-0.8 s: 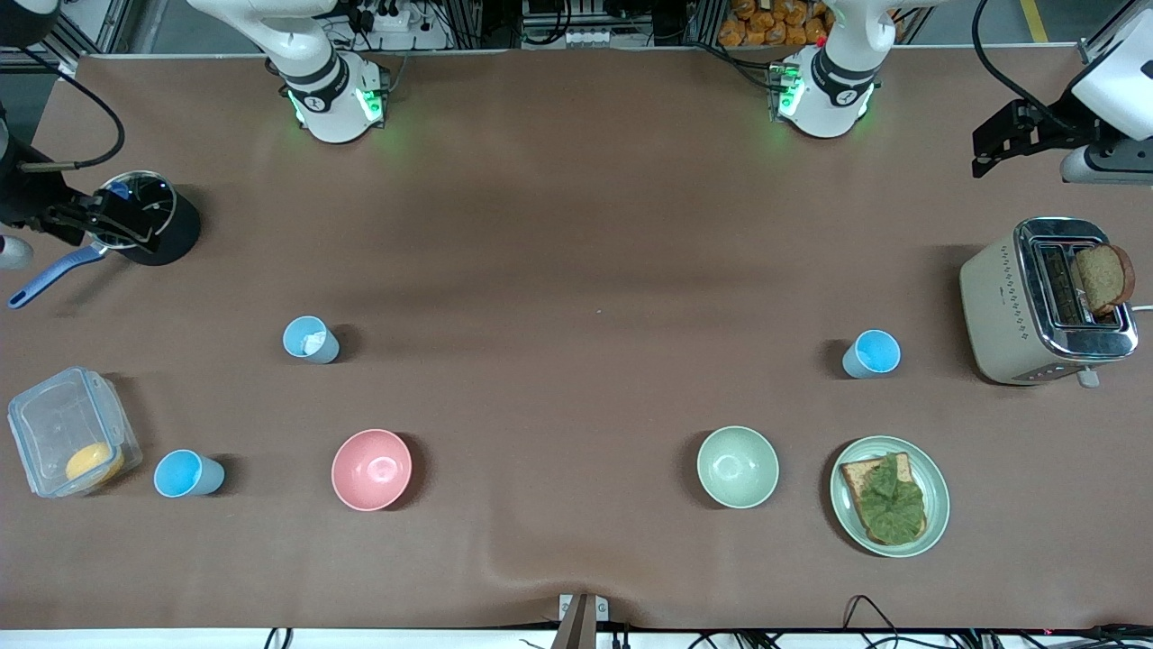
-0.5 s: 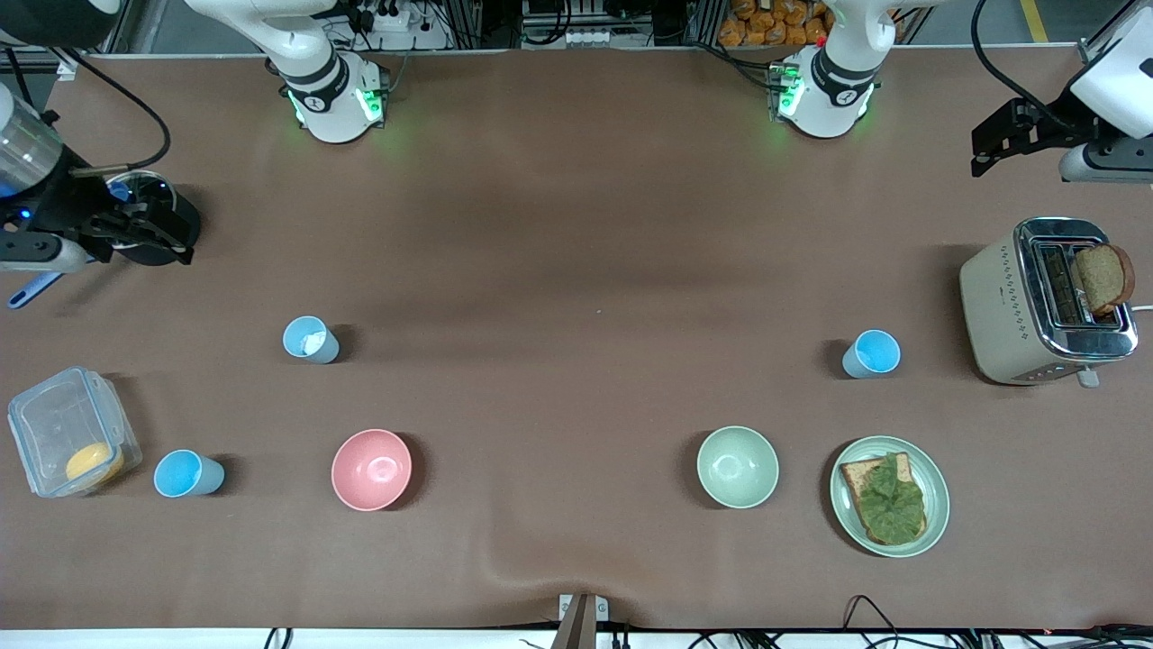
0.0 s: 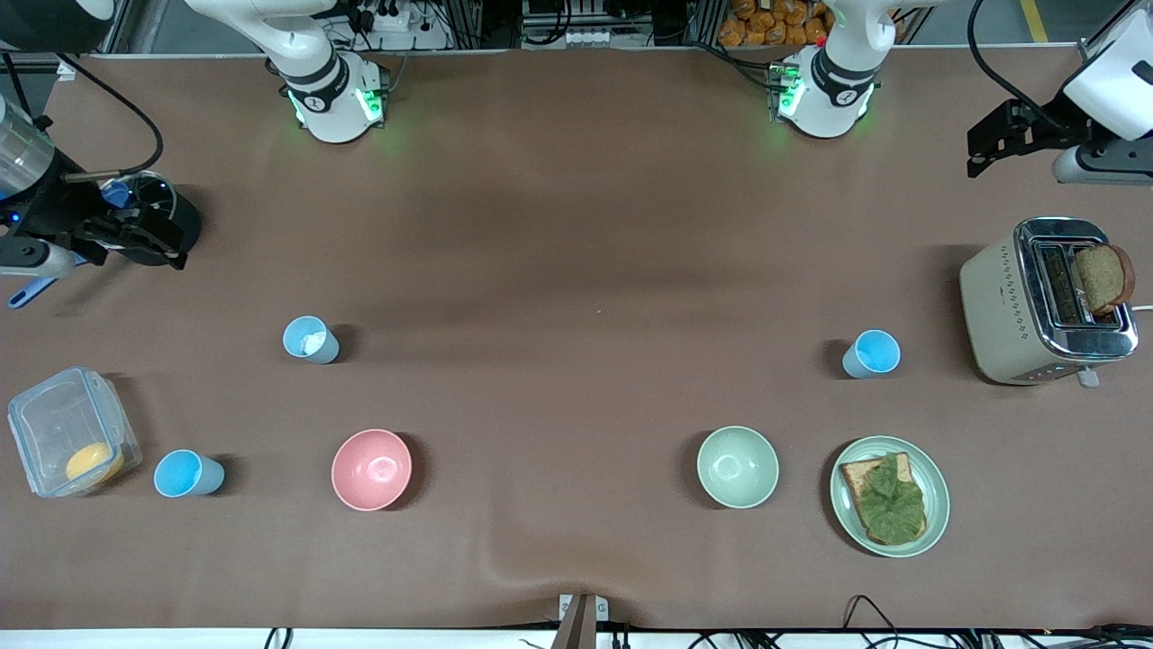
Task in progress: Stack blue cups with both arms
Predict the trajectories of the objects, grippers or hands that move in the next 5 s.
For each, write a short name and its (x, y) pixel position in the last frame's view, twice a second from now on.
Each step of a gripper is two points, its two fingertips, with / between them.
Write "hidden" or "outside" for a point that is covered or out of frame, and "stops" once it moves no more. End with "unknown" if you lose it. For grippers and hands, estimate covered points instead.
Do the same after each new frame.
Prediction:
pale blue cup with white contents: (310, 339) (310, 339) (310, 339) (310, 339) hidden hidden hidden hidden hidden hidden (560, 297)
bright blue cup: (872, 353) (872, 353) (872, 353) (872, 353) (872, 353) (872, 353) (872, 353) (873, 353) (887, 354) (908, 347) (888, 328)
robot's left gripper: (971, 173)/(1053, 177) (984, 175)/(1066, 177) (1005, 195)/(1083, 192) (985, 243)/(1054, 240) (955, 297)/(1014, 292) (915, 327)/(967, 324) (891, 352)/(939, 349) (878, 357)/(916, 356) (891, 363)/(894, 363) (934, 349)/(935, 349) (914, 327)/(915, 327)
robot's right gripper: (108, 259)/(181, 262) (108, 246)/(179, 256) (177, 264)/(245, 267) (255, 321)/(313, 318) (292, 338)/(344, 333) (313, 339)/(354, 333) (330, 343)/(334, 343) (398, 331)/(401, 331) (551, 296)/(553, 297) (574, 302)/(580, 303) (554, 306)/(596, 312)

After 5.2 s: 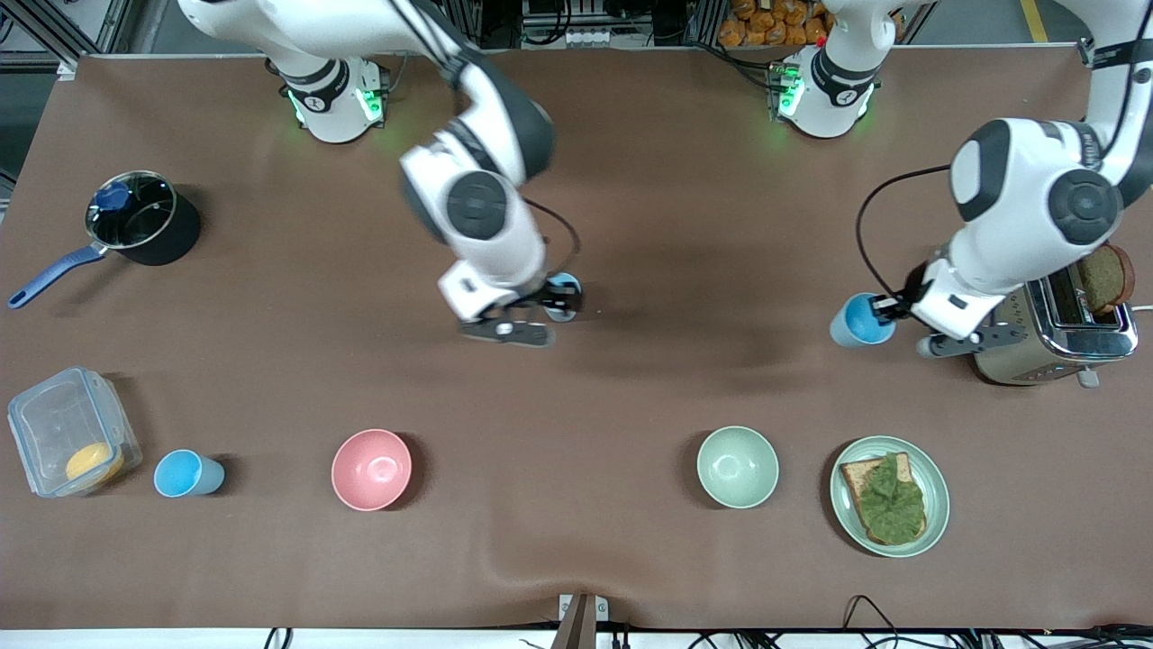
bright blue cup: (863, 319) (768, 304) (663, 274) (616, 281) (569, 285) (558, 290) stops
robot's left gripper: (881, 321)/(882, 320) (784, 303)/(785, 303) (680, 272)/(681, 271) (636, 274)/(637, 273) (590, 276)/(591, 275) (579, 278)/(580, 277) (571, 279)/(578, 276) (570, 292)/(614, 272) (664, 321)/(719, 295) (778, 313)/(840, 291) (897, 264)/(966, 253)
robot's right gripper: (510, 303)/(563, 310) (298, 318)/(357, 320) (186, 328)/(251, 327) (93, 292)/(165, 284) (89, 275)/(161, 267) (66, 271)/(137, 266) stops

